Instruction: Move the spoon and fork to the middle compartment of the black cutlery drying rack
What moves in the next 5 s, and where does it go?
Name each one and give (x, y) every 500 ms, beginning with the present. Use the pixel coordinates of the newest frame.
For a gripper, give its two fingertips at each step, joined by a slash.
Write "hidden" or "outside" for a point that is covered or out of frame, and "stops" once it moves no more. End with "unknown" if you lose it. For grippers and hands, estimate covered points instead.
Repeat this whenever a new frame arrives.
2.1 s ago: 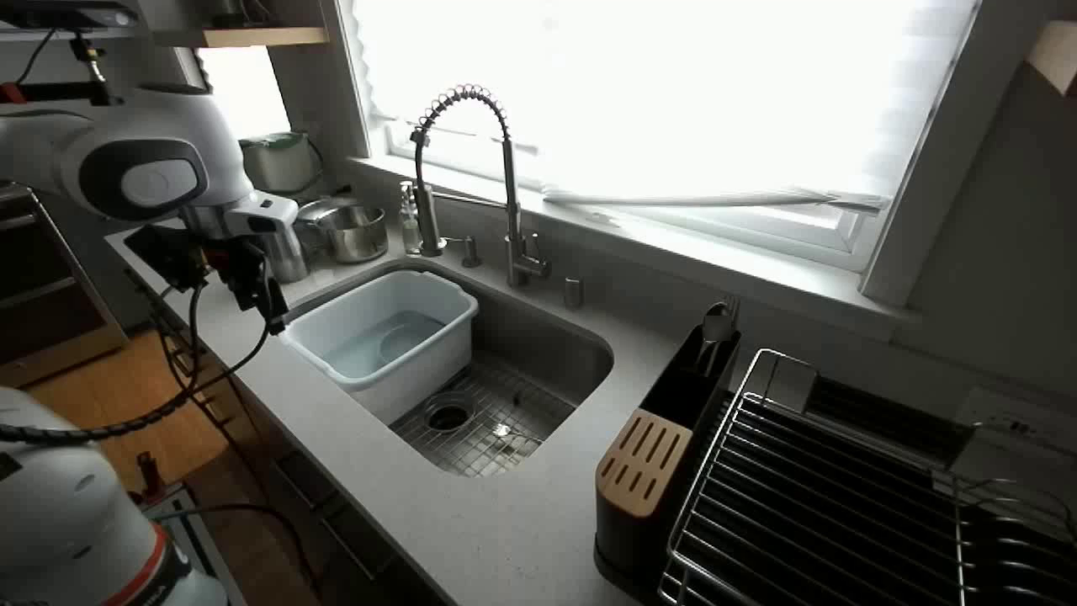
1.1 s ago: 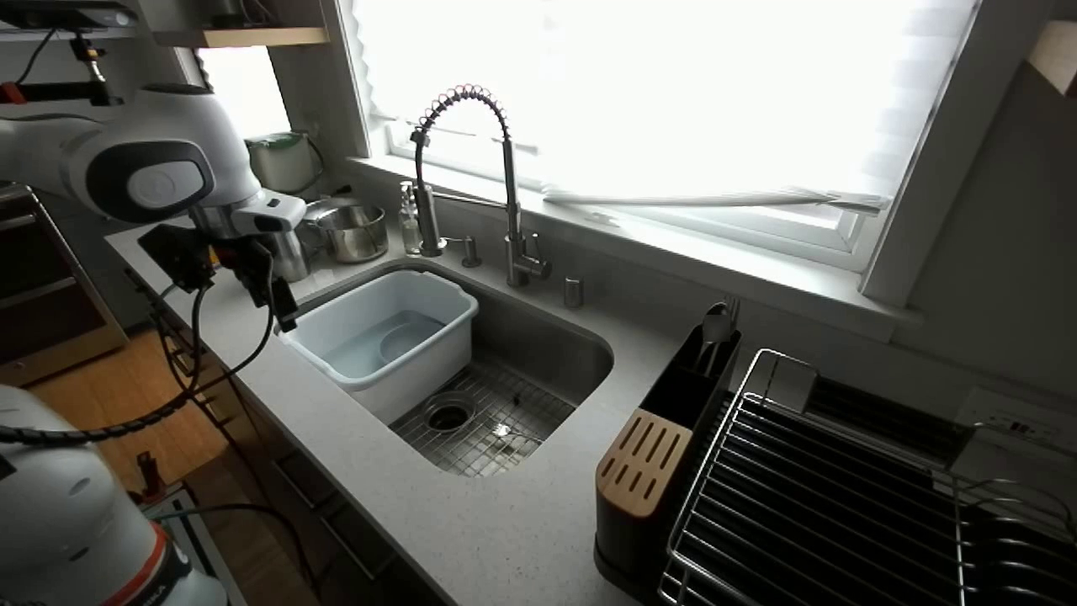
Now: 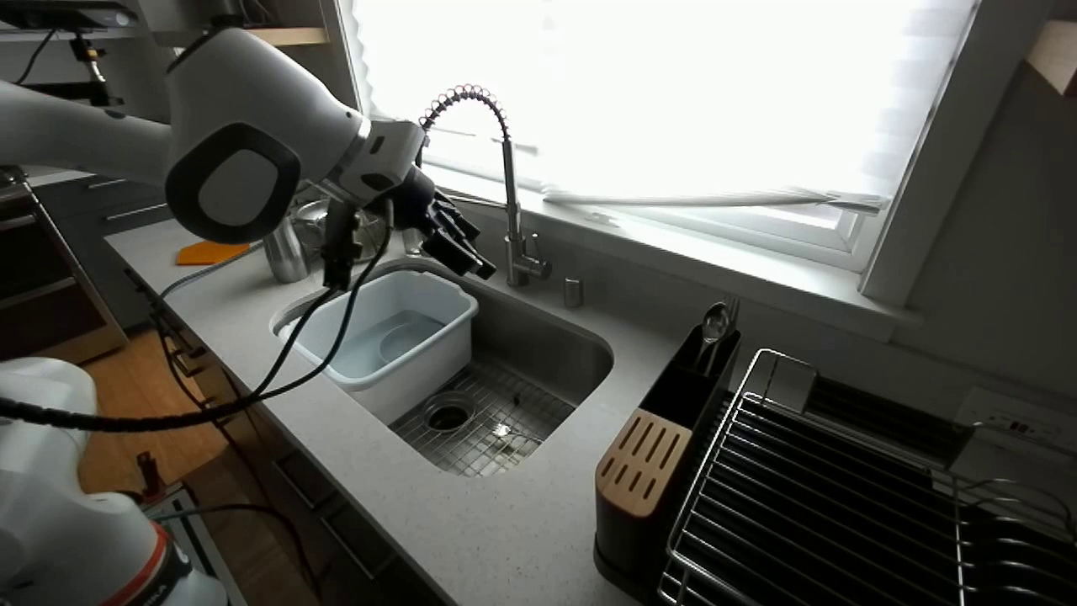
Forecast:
gripper: (492, 273)/(476, 240) (494, 272)/(479, 238) (577, 282)/(571, 241) (631, 288)/(634, 249) (657, 294)/(652, 263) (692, 328)/(681, 300) (708, 331)/(694, 302) (718, 321)/(701, 294) (717, 316)/(698, 289) (725, 319)/(713, 301) (733, 313)/(730, 311)

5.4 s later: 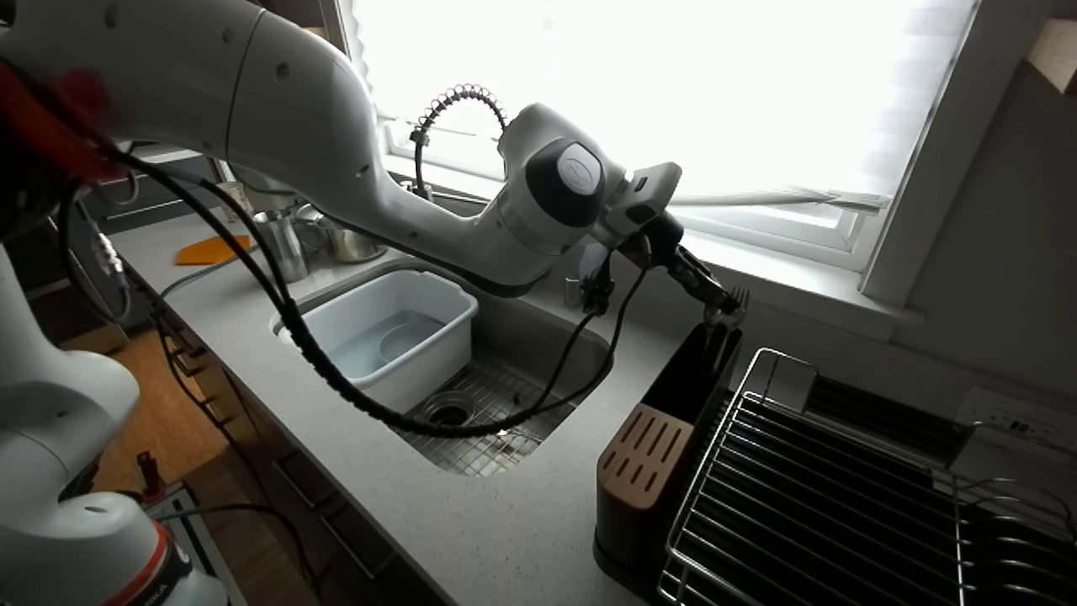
metal spoon: (707, 348) (712, 324) (720, 296) (724, 274) (710, 322) (684, 388) stops
gripper: (733, 310)/(731, 307) (735, 290)/(733, 287) (751, 253)/(748, 251) (755, 226)/(752, 223) (750, 268)/(748, 265) (743, 294)/(735, 279) (721, 292)/(703, 257) (728, 286)/(703, 254) (737, 306)/(712, 277) (740, 314)/(726, 298) (740, 305)/(740, 304)

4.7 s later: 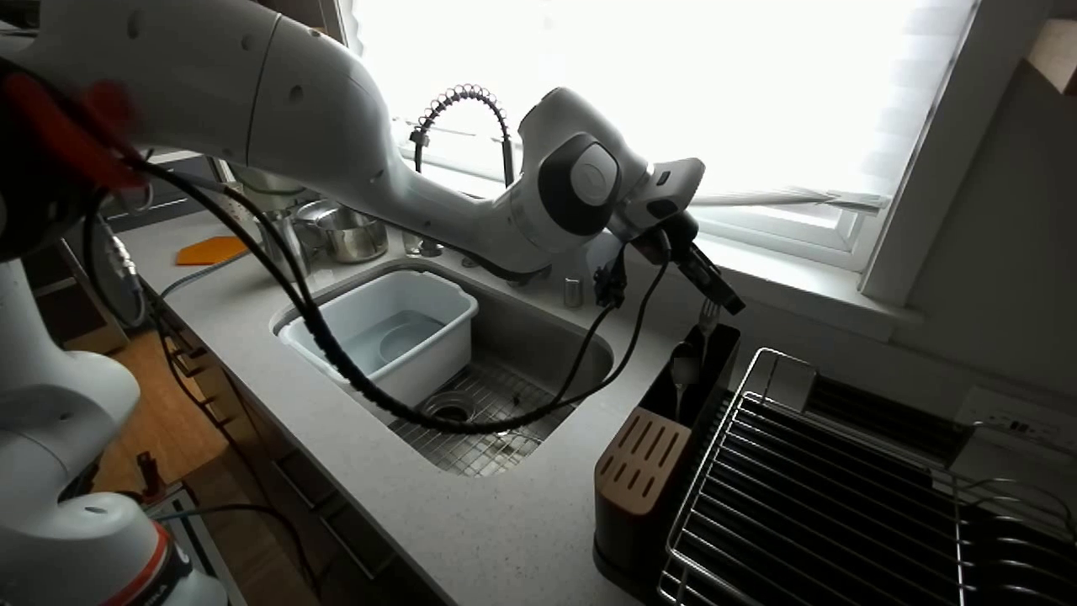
metal fork: (705, 352) (705, 346) (709, 329) (716, 299) (713, 297) (709, 296) (698, 335) (697, 385) stops
gripper: (740, 311)/(733, 303) (740, 304)/(739, 303) (744, 285)/(744, 284) (760, 244)/(760, 244) (766, 229)/(766, 228) (758, 244)/(757, 244) (749, 269)/(749, 268) (755, 277)/(744, 253) (744, 288)/(727, 246) (725, 320)/(709, 279) (726, 320)/(708, 279)

